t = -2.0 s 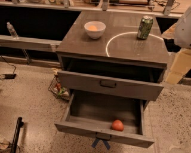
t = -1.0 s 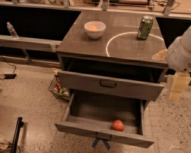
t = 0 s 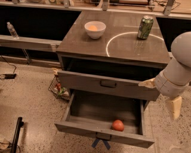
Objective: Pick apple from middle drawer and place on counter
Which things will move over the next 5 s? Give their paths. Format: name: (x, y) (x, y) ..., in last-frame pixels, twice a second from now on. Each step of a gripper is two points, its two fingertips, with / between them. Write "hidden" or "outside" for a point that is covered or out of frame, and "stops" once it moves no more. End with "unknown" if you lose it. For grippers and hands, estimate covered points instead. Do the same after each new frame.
robot gripper: (138, 85)/(174, 120) (137, 87)/(173, 121) (131, 95)/(168, 124) (123, 104)/(160, 128) (115, 114)/(152, 131) (113, 114)/(148, 128) (111, 114)/(143, 124) (109, 113)/(138, 125) (107, 113)/(134, 126) (105, 117)/(132, 128) (105, 121)/(131, 130)

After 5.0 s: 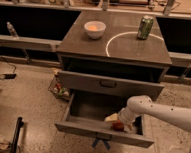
red apple: (118, 126) (117, 126) (116, 126) (118, 126) (120, 126) (115, 123) (103, 112) (90, 105) (80, 102) (82, 104) (81, 106)
robot gripper: (105, 121)/(131, 130) (108, 125)/(127, 131) (111, 128)/(124, 131) (113, 128)/(125, 131) (115, 129)/(127, 131) (115, 129)/(126, 131) (117, 129)/(124, 130) (110, 124)/(131, 128) (104, 117)/(132, 126) (103, 113)/(129, 125) (101, 111)/(126, 125)

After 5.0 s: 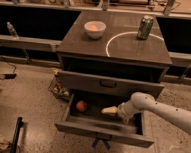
robot gripper: (101, 111)/(126, 125) (99, 110)/(123, 124) (96, 108)/(120, 122) (92, 106)/(115, 119) (85, 104)/(107, 115) (79, 101)/(101, 111) (76, 100)/(98, 108) (74, 99)/(96, 107) (73, 98)/(95, 107) (71, 100)/(93, 108) (71, 104)/(87, 108)

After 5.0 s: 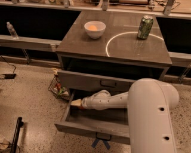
red apple: (82, 105) (79, 105) (78, 105) (84, 107) (92, 111) (96, 113) (98, 113) (103, 104) (109, 91) (112, 85) (119, 73)
robot gripper: (71, 104)/(87, 108) (72, 106)/(83, 108) (72, 106)/(81, 109) (77, 108)/(86, 111) (86, 111)/(95, 115) (89, 113)/(100, 119) (90, 112)/(102, 120) (96, 103)/(108, 112) (100, 90)/(114, 100) (103, 83)/(116, 95) (111, 68)/(121, 84)

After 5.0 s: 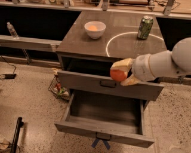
red apple: (119, 73) (123, 58) (124, 43) (124, 38) (124, 39) (121, 42) (118, 40) (122, 39) (120, 39) (121, 43) (116, 69)
robot gripper: (111, 68)/(121, 84) (118, 50)/(123, 69) (122, 33)/(124, 54) (122, 28)/(122, 48) (122, 29)/(121, 48) (123, 28)/(121, 54) (127, 24)/(123, 62) (127, 25)/(122, 62) (128, 25)/(122, 62) (132, 24)/(124, 62) (137, 25)/(128, 64)

